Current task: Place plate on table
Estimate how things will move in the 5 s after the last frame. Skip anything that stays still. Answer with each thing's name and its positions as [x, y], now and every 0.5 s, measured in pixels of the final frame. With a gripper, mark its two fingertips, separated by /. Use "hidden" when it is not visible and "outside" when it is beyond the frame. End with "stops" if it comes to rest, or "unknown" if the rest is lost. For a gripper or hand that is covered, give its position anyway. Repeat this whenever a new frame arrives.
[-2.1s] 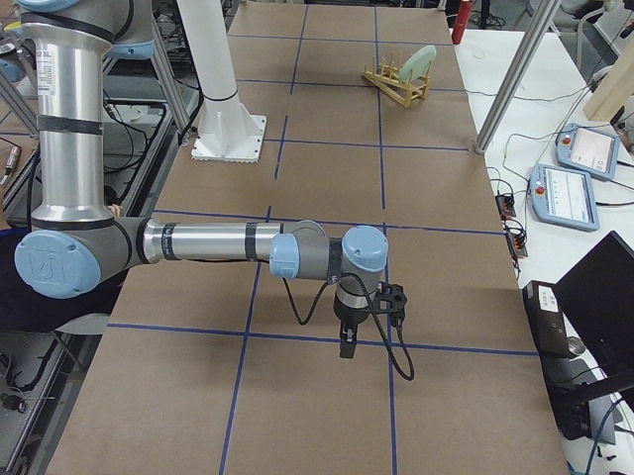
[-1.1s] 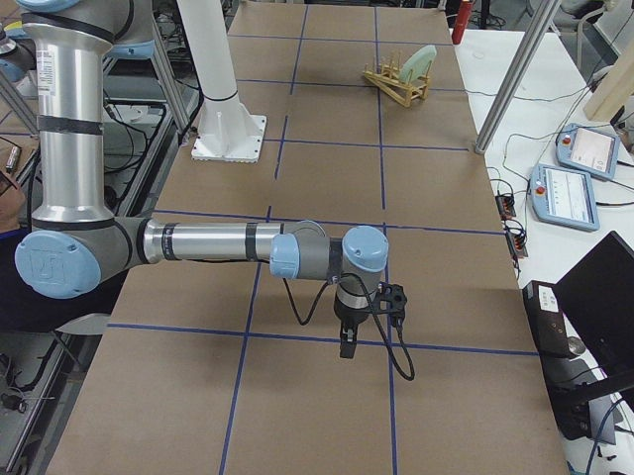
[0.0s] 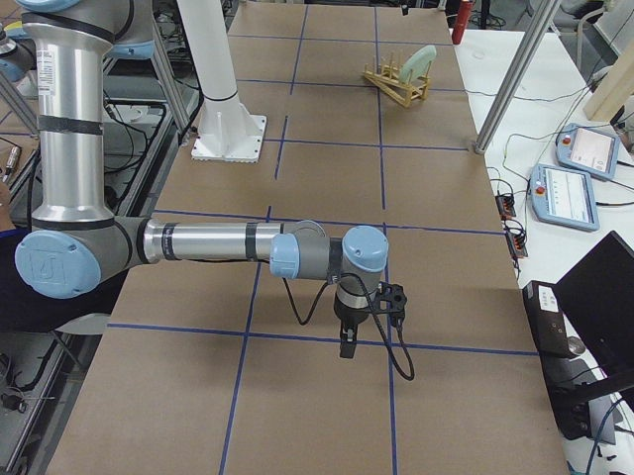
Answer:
pale green plate: [417, 65] [417, 65] [417, 65] [417, 65] [417, 65] [417, 64] [417, 46] [417, 24] [417, 4] [403, 18] [384, 43]
right gripper: [405, 15]/[410, 4] [410, 31]/[419, 22] [414, 46]/[427, 40] [412, 53]/[424, 49] [413, 56]/[422, 53] [415, 54]/[419, 53] outside outside outside [399, 5]/[399, 3] [378, 37]/[378, 35]

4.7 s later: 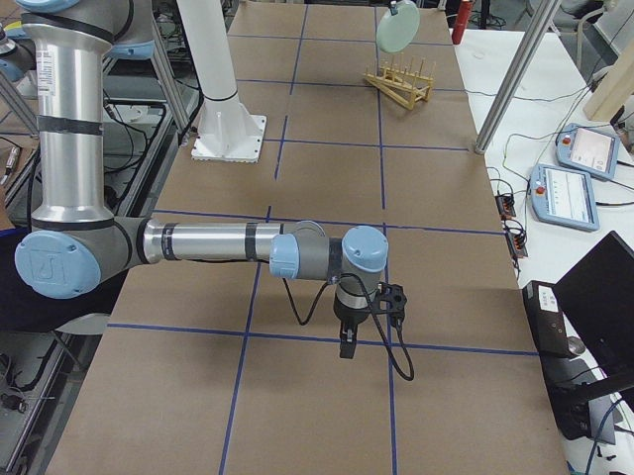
pale green plate: [397, 27] [377, 51] [363, 72] [356, 81] [349, 90] [347, 97] [349, 103] stops
right gripper: [394, 15]/[394, 13] [370, 48]/[370, 46] [350, 75]/[350, 73] [342, 85]/[342, 83] [333, 96]/[333, 94] [329, 101]/[329, 99] [328, 104]/[328, 101] [343, 88]/[343, 85] [368, 58]/[369, 55] outside outside

